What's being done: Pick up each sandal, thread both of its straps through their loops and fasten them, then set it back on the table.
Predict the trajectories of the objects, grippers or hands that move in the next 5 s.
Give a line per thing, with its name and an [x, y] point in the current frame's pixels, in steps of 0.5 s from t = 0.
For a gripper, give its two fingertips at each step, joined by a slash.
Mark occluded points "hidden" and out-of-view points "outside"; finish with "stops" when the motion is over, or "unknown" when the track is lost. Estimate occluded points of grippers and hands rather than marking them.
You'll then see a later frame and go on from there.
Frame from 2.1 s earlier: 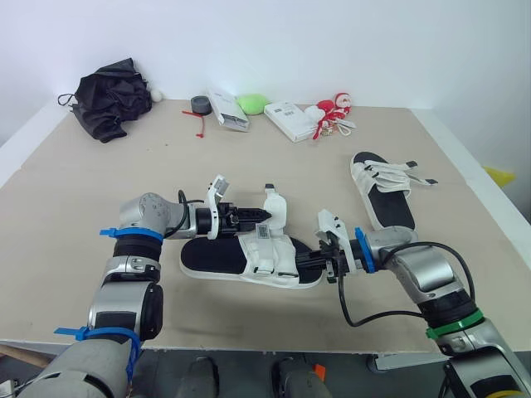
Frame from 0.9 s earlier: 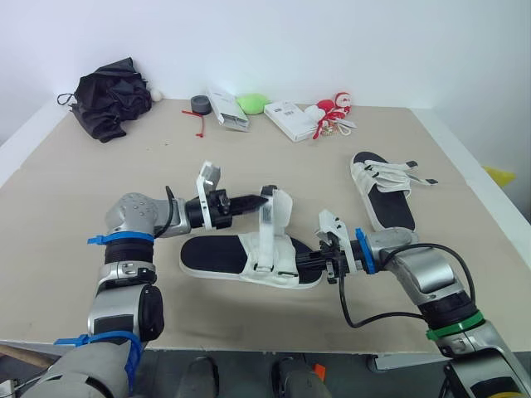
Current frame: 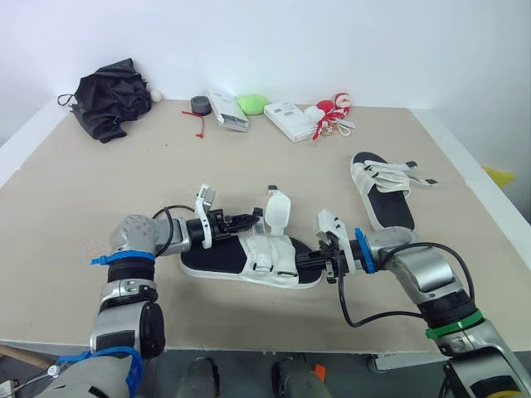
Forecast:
white and black sandal: [251, 255] [251, 255] [243, 248] [230, 245] [231, 275] [238, 254] [244, 247] stops
left gripper: [260, 218]/[258, 221] [263, 216]/[261, 219] [261, 206]/[260, 211] [264, 155]/[257, 172] [247, 145]/[244, 161] [244, 150]/[241, 164] [246, 157]/[245, 168] [250, 165]/[247, 175] [248, 166]/[244, 175] [250, 174]/[244, 182] [278, 169]/[267, 187]
right gripper: [290, 259]/[290, 263] [290, 260]/[290, 264] [288, 265]/[289, 269] [285, 256]/[286, 260] [288, 253]/[289, 256] [296, 263]/[297, 266] [300, 257]/[301, 260] [295, 243]/[296, 246] [287, 248]/[288, 252] [284, 245]/[284, 249] [283, 245]/[284, 249]

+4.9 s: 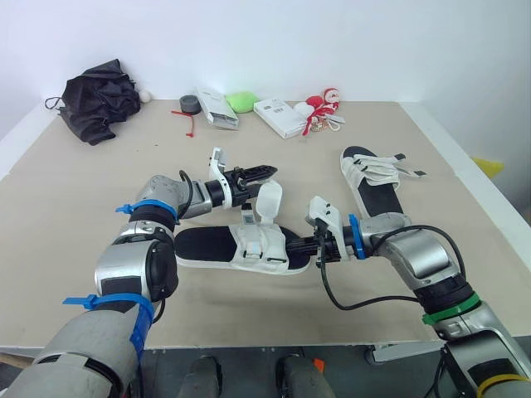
left gripper: [277, 169]/[266, 187] [282, 170]/[270, 187] [275, 172]/[272, 177] [295, 200]/[292, 208] [294, 228]/[286, 251] [282, 266]/[275, 281] [275, 310]/[270, 296] [288, 311]/[285, 309] [264, 298]/[261, 299] [285, 214]/[282, 216] [298, 231]/[295, 232]

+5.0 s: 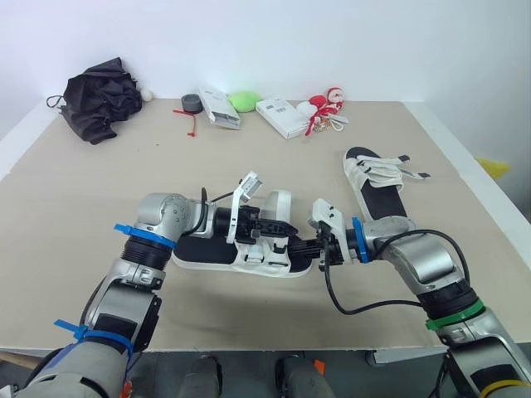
left gripper: [298, 231]/[295, 232] [294, 240]/[291, 241] [295, 246]/[292, 247] [300, 250]/[297, 250] [295, 227]/[292, 228] [289, 246]/[287, 247] [293, 247]/[290, 249] [297, 249]/[295, 250] [298, 255]/[295, 257] stops

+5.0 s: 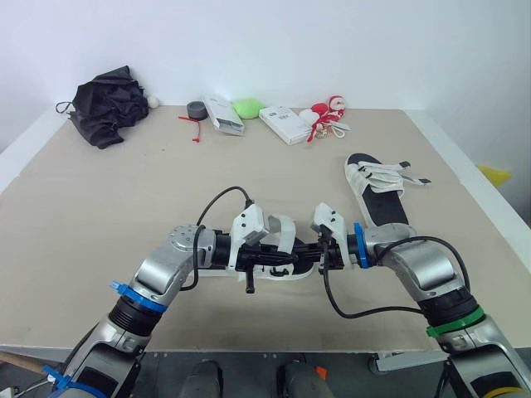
left gripper: [298, 258]/[295, 260] [299, 258]/[296, 260] [295, 274]/[292, 275] [276, 272]/[275, 274] [252, 226]/[250, 231] [259, 255]/[253, 247] [273, 303]/[262, 278] [287, 290]/[276, 270] [270, 312]/[266, 308] [269, 271]/[267, 273] [284, 231]/[281, 233]

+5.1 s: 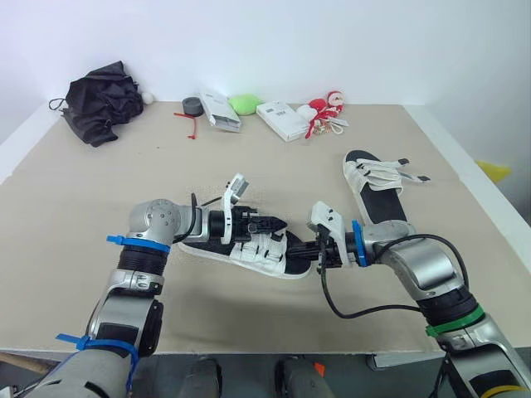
left gripper: [287, 224]/[285, 226] [287, 221]/[285, 223] [277, 186]/[272, 190] [279, 184]/[275, 187] [291, 201]/[287, 203] [293, 219]/[290, 221] [289, 212]/[286, 215] [285, 212]/[282, 214] [280, 219]/[277, 222] [278, 201]/[275, 205] [275, 156]/[272, 159]

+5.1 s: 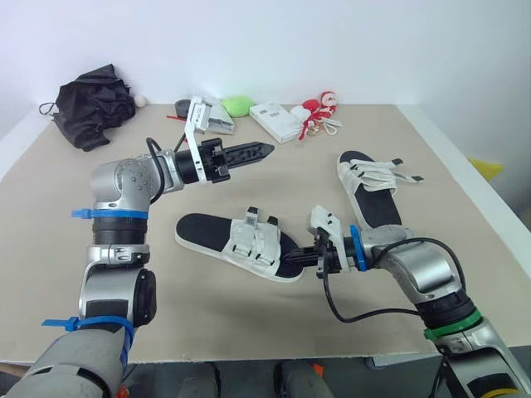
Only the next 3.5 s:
white and black sandal: [240, 245] [248, 244] [249, 242] [251, 236] [203, 208] [154, 184] stops
left gripper: [275, 147]/[271, 150] [216, 245]/[212, 224] [238, 257]/[233, 234] [260, 257]/[256, 240] [221, 210]/[214, 203] [178, 173]/[167, 168] [186, 193]/[169, 185] [214, 253]/[199, 238]
right gripper: [281, 256]/[282, 260] [327, 216]/[328, 219] [330, 218]/[330, 222] [331, 219]/[330, 224] [323, 216]/[322, 220] [320, 212]/[319, 215] [331, 215]/[330, 218] [339, 243]/[339, 245]

